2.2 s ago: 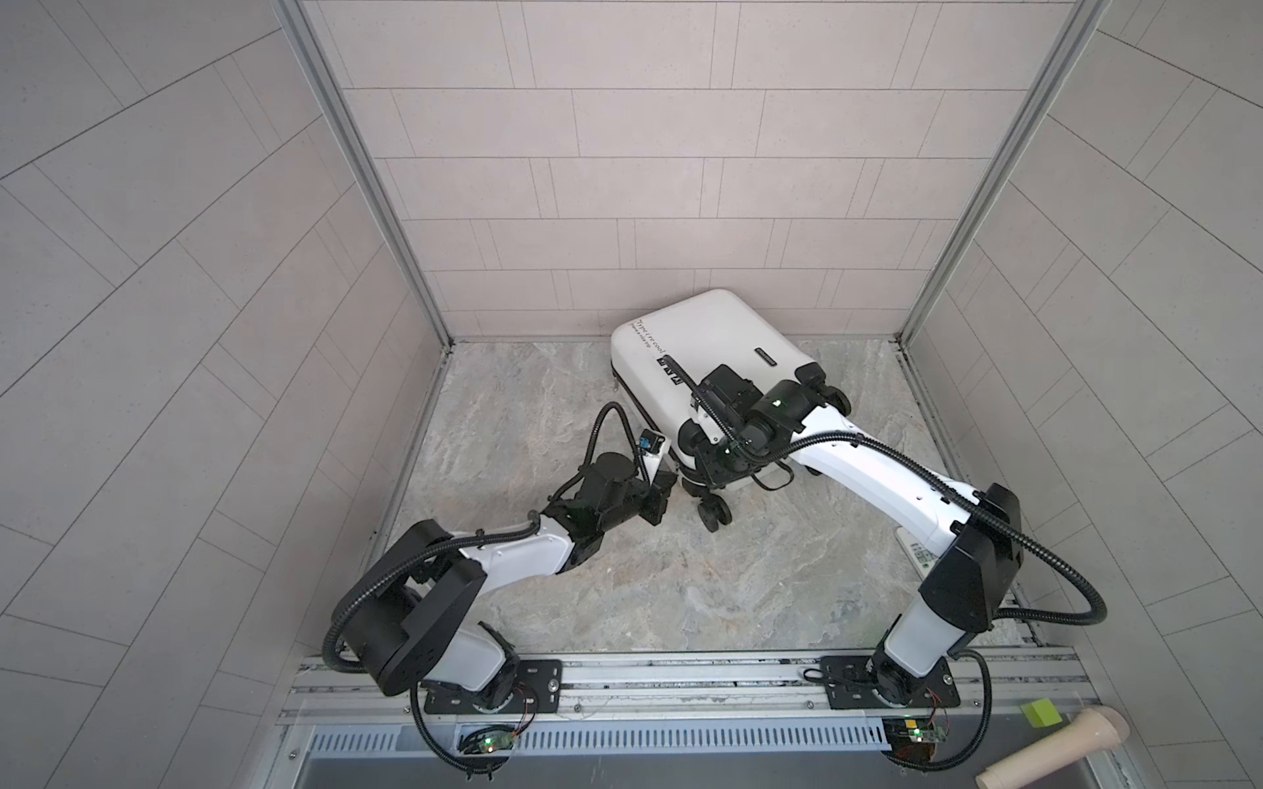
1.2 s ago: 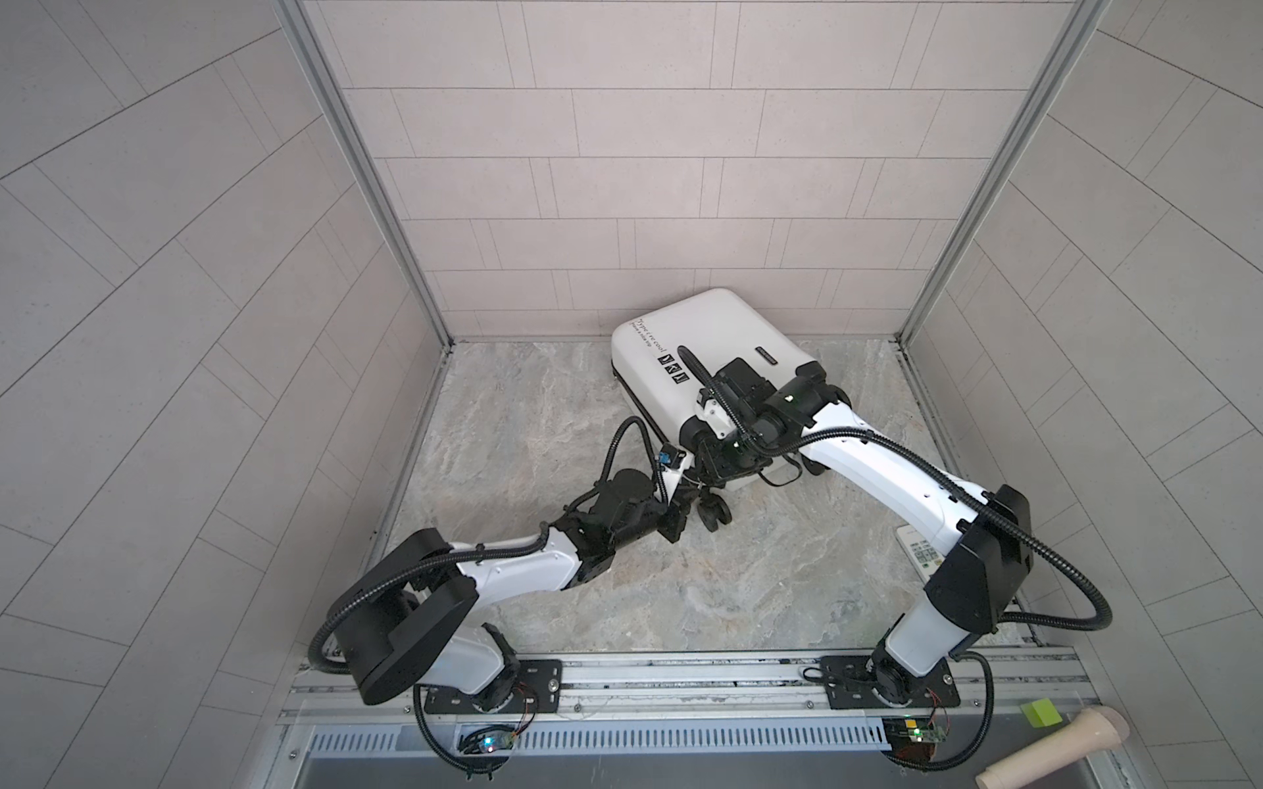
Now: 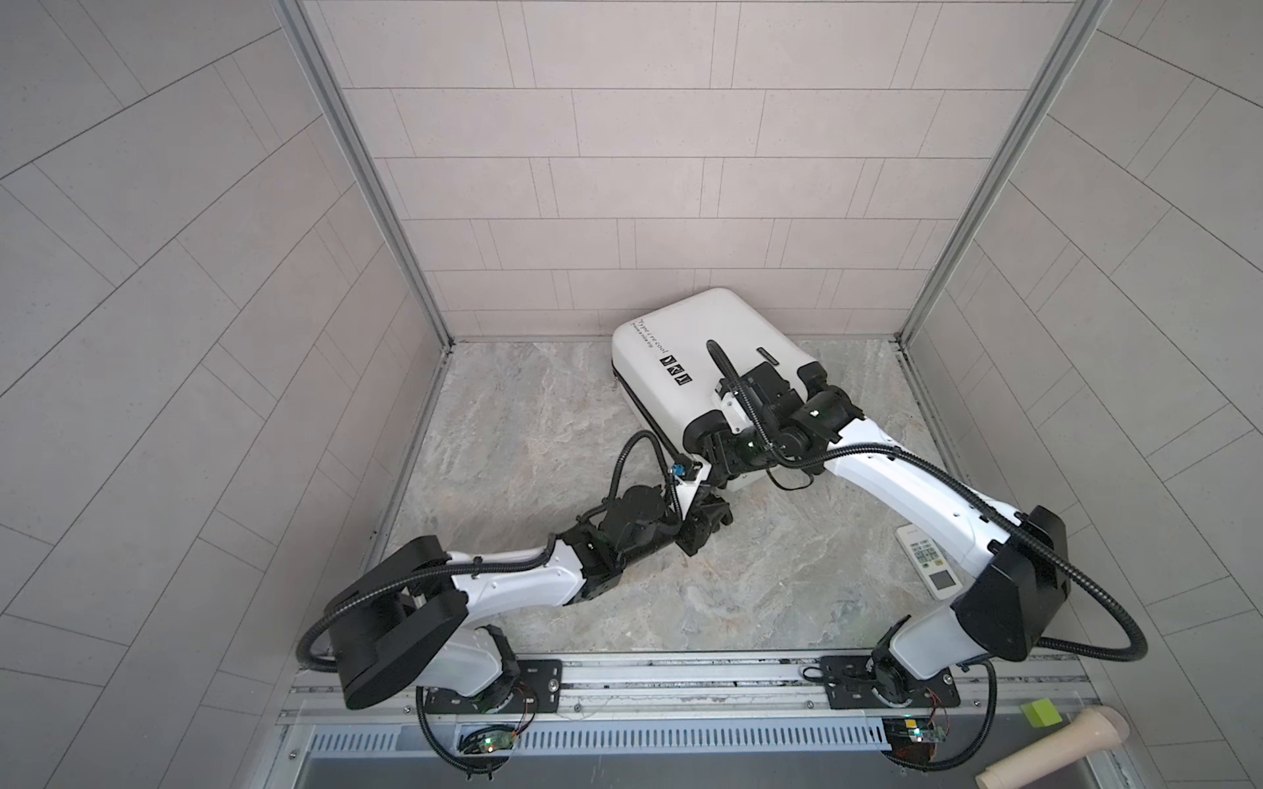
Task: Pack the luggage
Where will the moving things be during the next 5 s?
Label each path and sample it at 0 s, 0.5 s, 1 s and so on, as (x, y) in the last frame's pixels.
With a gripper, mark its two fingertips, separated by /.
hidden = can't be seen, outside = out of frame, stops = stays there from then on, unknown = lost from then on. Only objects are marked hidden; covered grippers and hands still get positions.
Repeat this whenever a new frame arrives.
white wheeled suitcase: (720, 391) (720, 391) (720, 391) (720, 391) (720, 391) (719, 391) (708, 398) (687, 406) (684, 409) (693, 407) (701, 404)
left gripper: (707, 487)/(716, 497) (680, 471)/(698, 481) (653, 454)/(679, 466) (643, 445)/(667, 455) (624, 415)/(645, 427) (602, 380)/(622, 396) (589, 370)/(607, 386) (580, 362)/(599, 379) (599, 351)/(620, 365) (600, 351)/(621, 359) (599, 373)/(619, 376)
right gripper: (707, 448)/(720, 475) (750, 432)/(755, 458) (793, 416)/(789, 440) (840, 380)/(825, 402) (838, 349)/(819, 369) (811, 333)/(792, 351) (786, 356)/(769, 373) (760, 383)/(745, 399) (757, 397)/(744, 413) (773, 399)/(760, 416) (791, 402)/(782, 421)

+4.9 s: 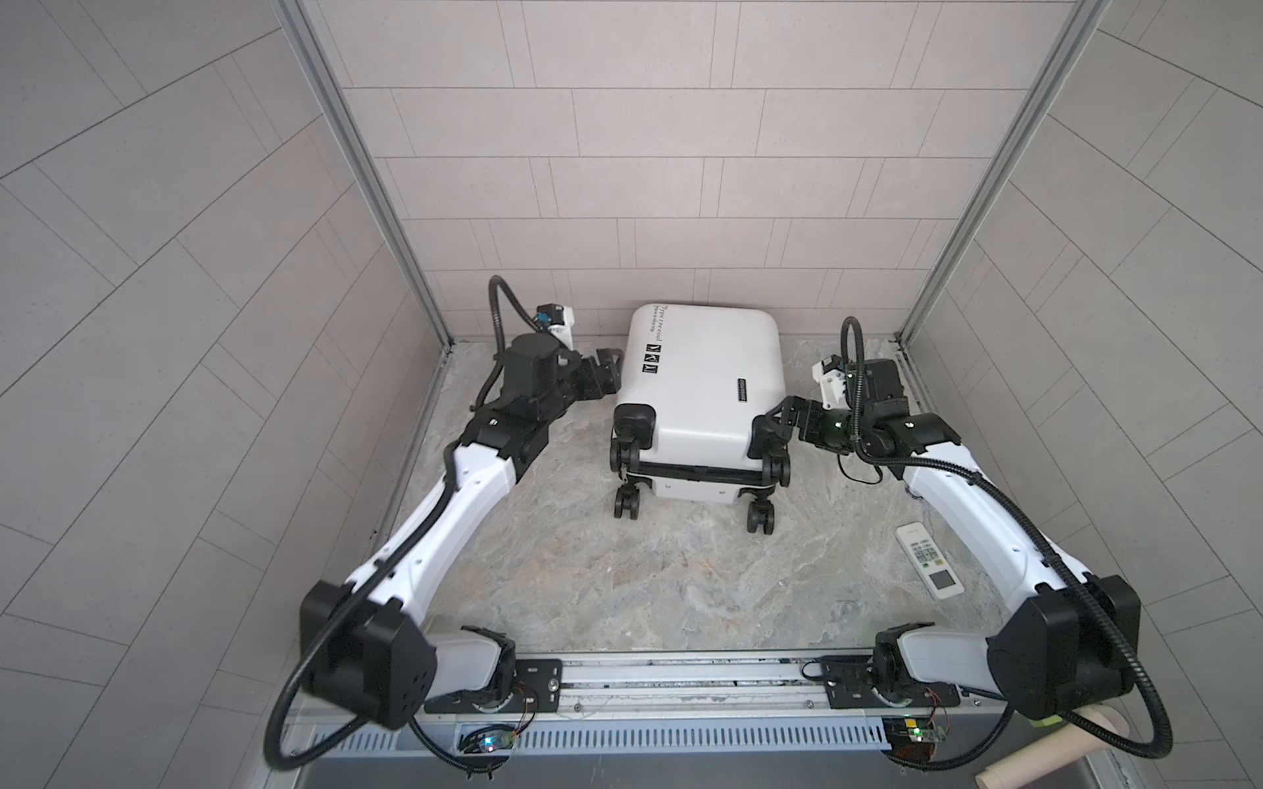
left gripper: (602, 351)/(622, 355) (586, 460)/(610, 460) (608, 497)/(624, 503) (616, 479)/(629, 487) (620, 473)/(628, 479) (621, 472)/(627, 478) (619, 473)/(625, 479) (614, 473)/(620, 479) (615, 477)/(621, 483) (622, 482)/(628, 488) (647, 483)/(652, 489)
right gripper: (785, 400)/(774, 418) (811, 406)/(815, 430) (785, 424)/(783, 456) (772, 426)/(770, 458) (772, 426)/(770, 458) (772, 426)/(770, 458) (770, 427)/(768, 459) (764, 434)/(762, 464) stops

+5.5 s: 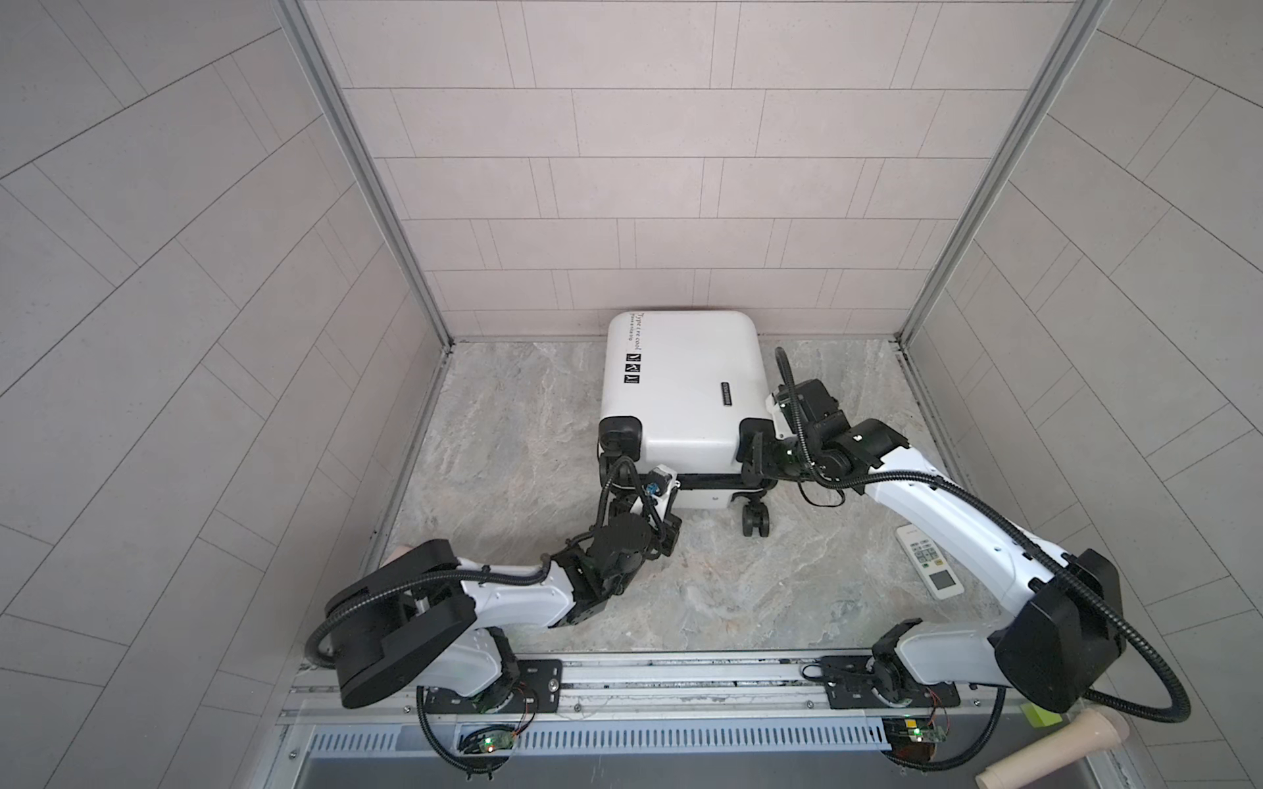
left gripper: (671, 485)/(677, 491) (691, 485)/(697, 491) (710, 485)/(716, 491) (735, 483)/(741, 488) (756, 479)/(762, 485) (739, 482)/(753, 490) (712, 487)/(739, 498) (653, 466)/(682, 473) (610, 447)/(636, 455) (578, 434)/(599, 447) (615, 451)/(643, 462)
right gripper: (752, 440)/(752, 469) (753, 437)/(753, 466) (754, 434)/(754, 464) (752, 436)/(752, 466) (752, 436)/(752, 466) (759, 434)/(759, 463) (771, 430)/(771, 460) (798, 452)/(800, 471) (777, 481)/(775, 495) (749, 487)/(747, 503) (743, 475)/(743, 494)

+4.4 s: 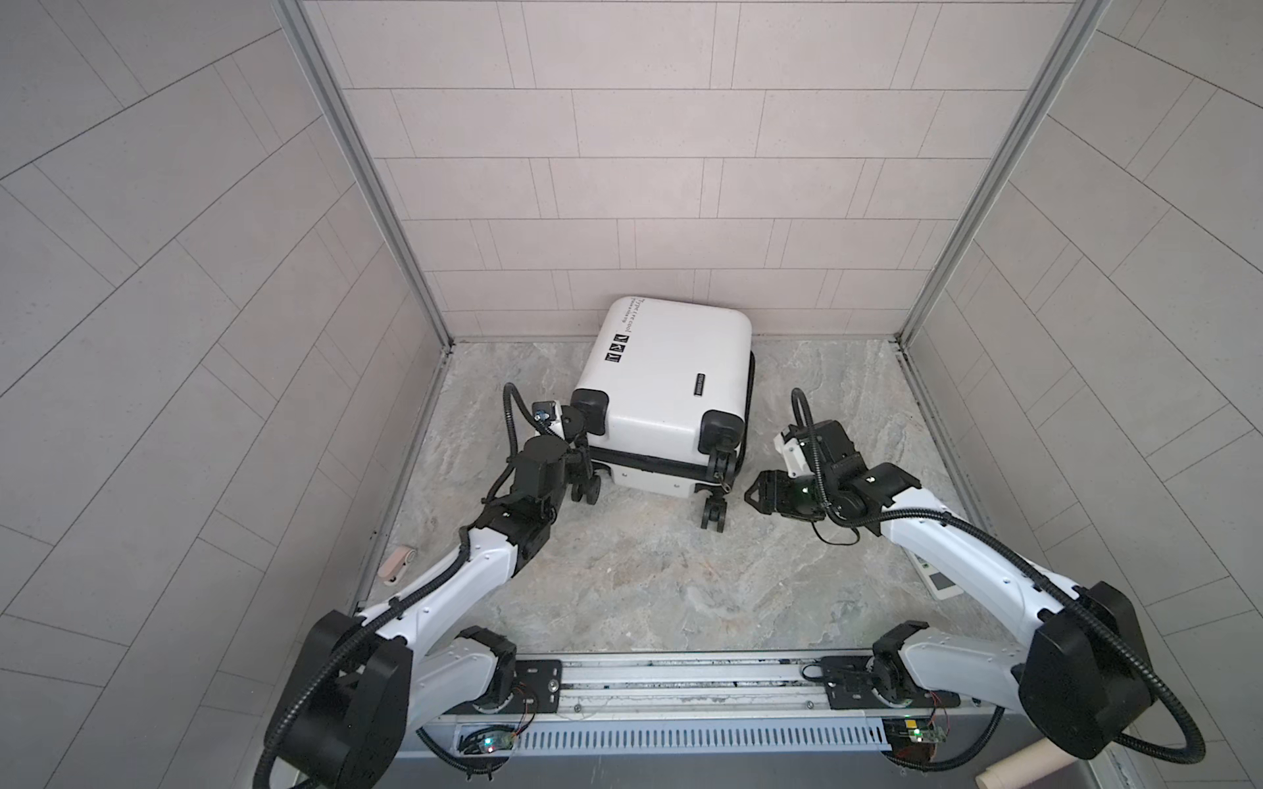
left gripper: (570, 430)/(590, 444) (608, 447)/(634, 459) (657, 464)/(685, 474) (714, 469)/(738, 481) (740, 471)/(761, 493) (746, 471)/(768, 495) (753, 470)/(774, 496) (760, 460)/(779, 487) (755, 453)/(772, 481) stops
right gripper: (750, 489)/(748, 505) (745, 477)/(744, 496) (754, 470)/(755, 488) (770, 469)/(772, 485) (770, 476)/(772, 491) (775, 477)/(777, 493) (779, 477)/(781, 495) (776, 477)/(778, 495) (774, 479)/(776, 495) (769, 480)/(771, 495) (760, 482)/(761, 495)

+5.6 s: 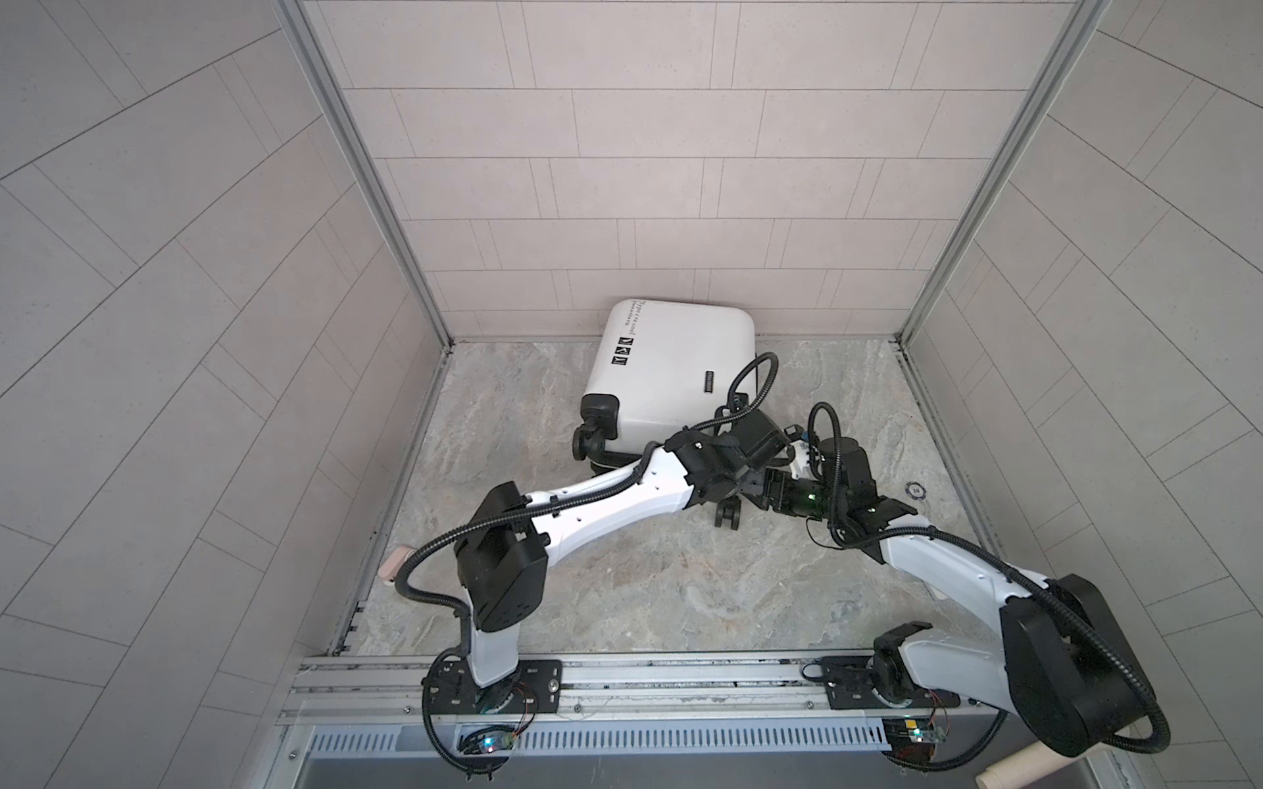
left gripper: (748, 446)/(760, 473) (748, 446)/(760, 473) (748, 445)/(760, 473) (748, 444)/(760, 472) (746, 441)/(758, 468) (743, 445)/(755, 472) (737, 447)/(749, 475) (732, 450)/(745, 477) (727, 453)/(743, 479) (723, 457)/(739, 482) (718, 461)/(733, 486)
right gripper: (750, 483)/(750, 495) (742, 486)/(742, 495) (739, 487)/(739, 495) (738, 487)/(738, 495) (743, 484)/(743, 492) (747, 485)/(747, 493) (748, 485)/(748, 493) (750, 480)/(750, 487) (751, 475)/(751, 481) (752, 469)/(752, 475) (750, 460)/(750, 466)

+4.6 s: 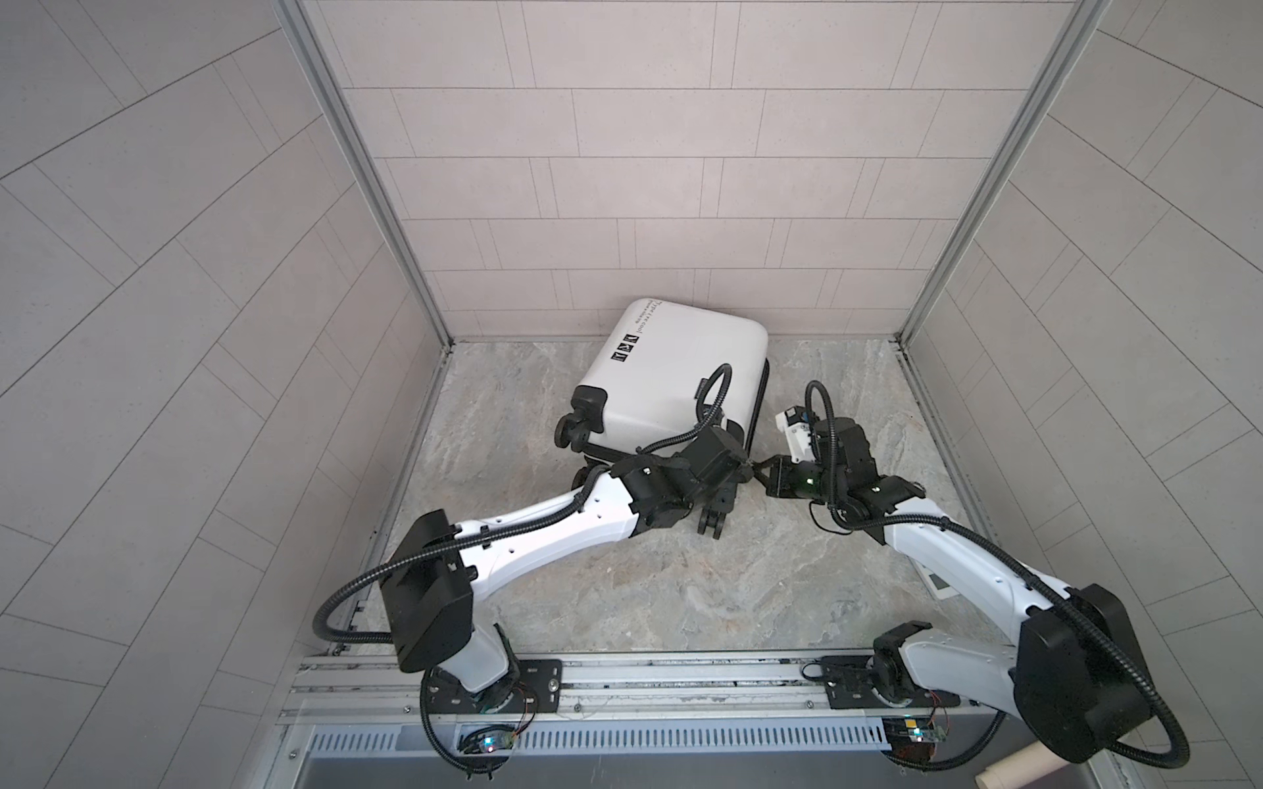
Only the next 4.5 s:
white wheeled suitcase: (667, 400) (667, 402) (667, 404) (669, 408) (672, 411) (670, 418) (664, 427) stops
left gripper: (722, 458)/(738, 483) (716, 462)/(732, 487) (710, 466)/(726, 491) (703, 471)/(719, 497) (696, 477)/(711, 503) (682, 486)/(698, 512) (665, 497)/(680, 524) (646, 498)/(662, 527) (622, 487)/(643, 517) (568, 458)/(592, 475)
right gripper: (752, 467)/(752, 473) (750, 458)/(750, 464) (756, 448)/(756, 454) (764, 434)/(764, 440) (777, 418)/(777, 424) (780, 412)/(780, 418) (779, 411)/(779, 417) (784, 409)/(785, 417) (799, 406)/(805, 418) (764, 375)/(776, 396)

